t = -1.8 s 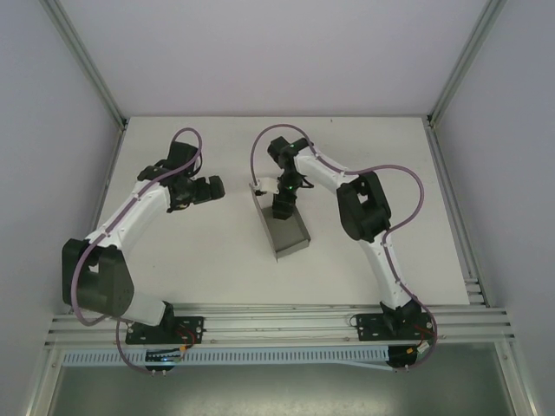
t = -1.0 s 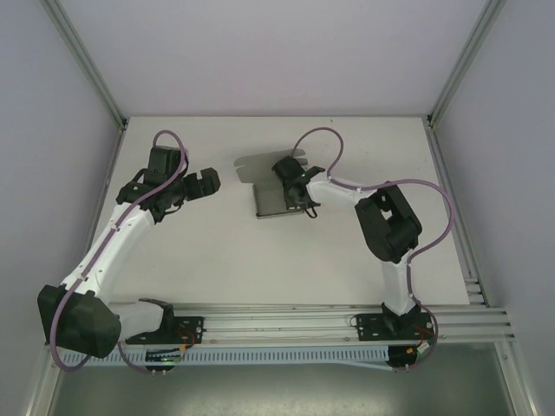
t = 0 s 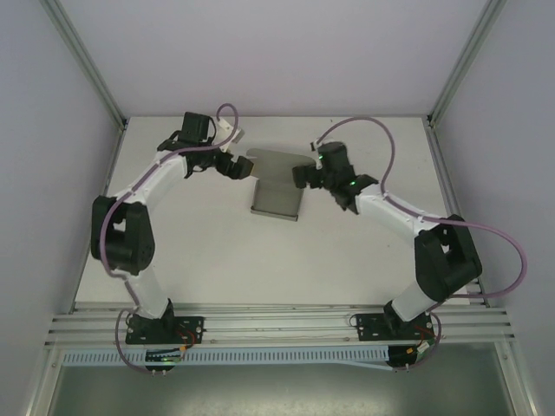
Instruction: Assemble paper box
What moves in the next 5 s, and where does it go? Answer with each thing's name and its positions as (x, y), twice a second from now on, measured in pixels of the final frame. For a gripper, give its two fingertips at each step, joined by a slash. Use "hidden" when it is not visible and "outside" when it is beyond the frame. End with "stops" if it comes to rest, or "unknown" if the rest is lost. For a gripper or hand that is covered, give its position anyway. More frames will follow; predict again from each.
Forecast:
brown cardboard box: (278, 184) (278, 184) (281, 184) (285, 184) (286, 182) (285, 168) (288, 160) (289, 171) (286, 179) (280, 187) (274, 195)
robot's left gripper: (230, 151)/(251, 164) (246, 150)/(257, 166) (255, 158)/(260, 168) (262, 163)/(263, 166) (258, 171)/(259, 173) (261, 151)/(261, 151) (273, 143)/(273, 143) (274, 156)/(274, 156) (270, 173)/(273, 172) (250, 184)/(273, 184) (224, 160)/(251, 152)
robot's right gripper: (298, 165)/(328, 161) (295, 164)/(315, 151) (304, 171)/(309, 167) (310, 167)/(311, 167) (313, 169)/(314, 169) (310, 148)/(310, 148) (313, 144)/(313, 144) (312, 158)/(312, 158) (312, 171)/(312, 171) (309, 177)/(309, 177) (301, 186)/(301, 186)

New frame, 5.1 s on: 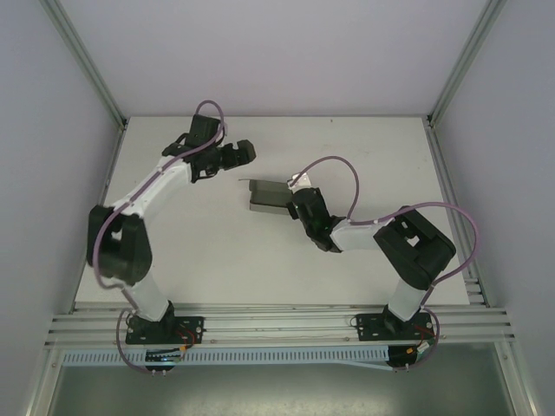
brown cardboard box: (272, 197) (270, 199) (271, 208) (271, 209) (273, 211) (274, 213) (275, 216) (276, 218) (274, 217) (272, 216) (292, 205)
robot's left gripper: (225, 160)/(251, 152) (243, 187)/(260, 180) (248, 197)/(257, 192) (248, 197)/(257, 193) (248, 197)/(257, 193) (248, 200)/(258, 197) (253, 203)/(258, 201) (254, 204)/(256, 203) (252, 206)/(253, 205) (250, 205)/(251, 204) (248, 169)/(267, 179)
robot's right gripper: (299, 187)/(299, 187) (296, 188)/(296, 188) (297, 211)/(306, 206) (303, 222)/(325, 214) (297, 183)/(323, 182) (290, 203)/(313, 204) (297, 200)/(318, 206) (297, 197)/(313, 207) (292, 204)/(304, 216) (285, 200)/(289, 206) (294, 185)/(298, 192)

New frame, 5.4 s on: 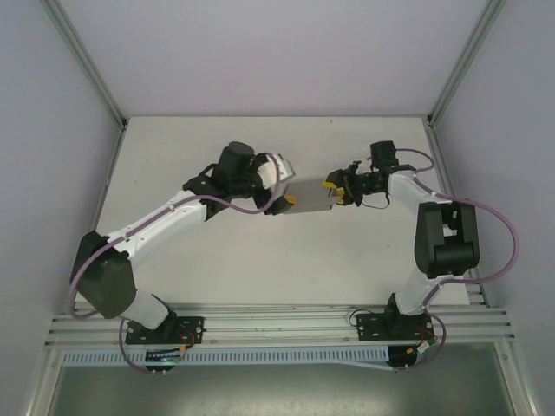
brown cardboard box: (308, 196) (317, 192) (320, 188) (324, 184) (319, 186) (311, 193) (295, 206) (282, 217) (282, 216) (283, 212) (283, 209)
robot's left gripper: (280, 165)/(294, 195) (299, 176)/(302, 209) (300, 171)/(303, 196) (306, 164)/(310, 189) (307, 171)/(308, 187) (296, 188)/(296, 204) (279, 209)/(279, 224) (276, 214)/(276, 227) (276, 213)/(277, 225) (278, 208)/(280, 220) (278, 207)/(281, 219)
robot's right gripper: (323, 182)/(327, 192) (331, 180)/(334, 191) (334, 177)/(336, 189) (332, 173)/(333, 185) (332, 172)/(334, 185) (355, 147)/(364, 174) (327, 168)/(348, 166) (303, 201)/(317, 189) (304, 200)/(304, 199) (304, 192)/(304, 192) (305, 194)/(305, 194)

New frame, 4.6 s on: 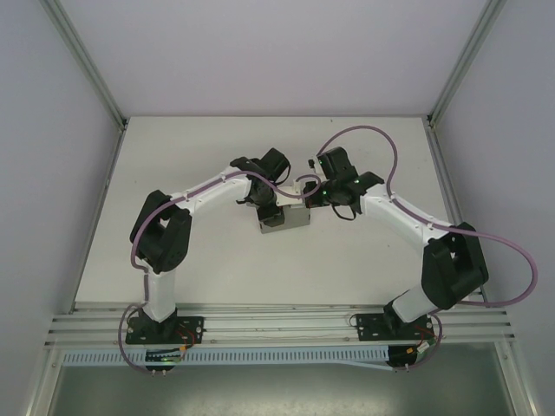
brown cardboard box: (284, 211) (283, 209) (281, 207) (281, 207) (281, 207) (276, 212) (273, 211) (271, 208) stops
robot's left gripper: (279, 207)/(281, 219) (278, 207)/(281, 219) (279, 203)/(283, 216) (279, 204)/(283, 216) (279, 204)/(283, 216) (283, 189)/(291, 210) (254, 180)/(272, 205) (231, 180)/(248, 191) (240, 185)/(249, 193) (236, 191)/(244, 197) (236, 192)/(241, 196)
robot's right gripper: (305, 191)/(305, 191) (306, 195)/(306, 195) (305, 192)/(305, 192) (304, 193)/(304, 193) (305, 195)/(305, 195) (302, 197)/(302, 197) (297, 193)/(297, 193) (293, 190)/(293, 190) stops

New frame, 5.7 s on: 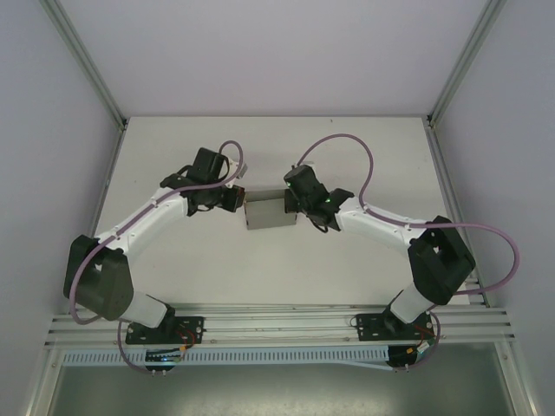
robot's left gripper: (242, 196)/(242, 196) (247, 194)/(247, 194) (248, 200)/(248, 200) (248, 209)/(248, 209) (249, 207)/(249, 207) (249, 207)/(249, 207) (250, 206)/(250, 206) (250, 206)/(250, 206) (239, 208)/(255, 209) (228, 195)/(248, 191) (237, 208)/(250, 204)
robot's right gripper: (293, 191)/(293, 191) (296, 192)/(296, 192) (296, 193)/(296, 193) (296, 198)/(296, 198) (297, 202)/(297, 202) (288, 206)/(302, 204) (295, 179)/(317, 181) (298, 190)/(317, 193) stops

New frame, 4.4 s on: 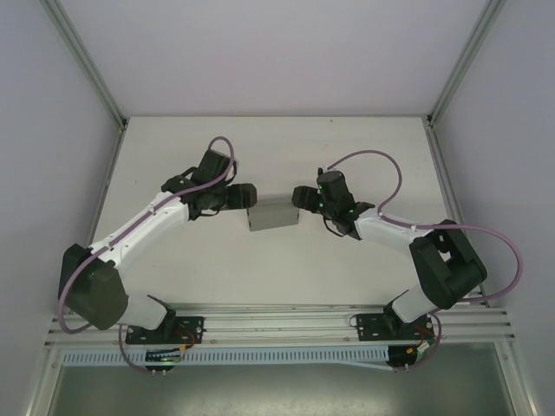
robot's left gripper: (230, 196)/(252, 193) (237, 206)/(250, 202) (245, 208)/(252, 205) (247, 204)/(251, 202) (248, 202)/(249, 202) (248, 201)/(249, 201) (246, 204)/(251, 202) (235, 188)/(258, 184) (222, 183)/(250, 178) (212, 188)/(242, 184) (202, 193)/(232, 189)
robot's right gripper: (297, 190)/(313, 195) (297, 190)/(313, 195) (296, 192)/(311, 193) (295, 192)/(303, 190) (295, 191)/(295, 191) (295, 191)/(295, 191) (291, 188)/(294, 188) (284, 179)/(298, 179) (265, 189)/(289, 176) (262, 210)/(282, 191) (268, 210)/(279, 196)

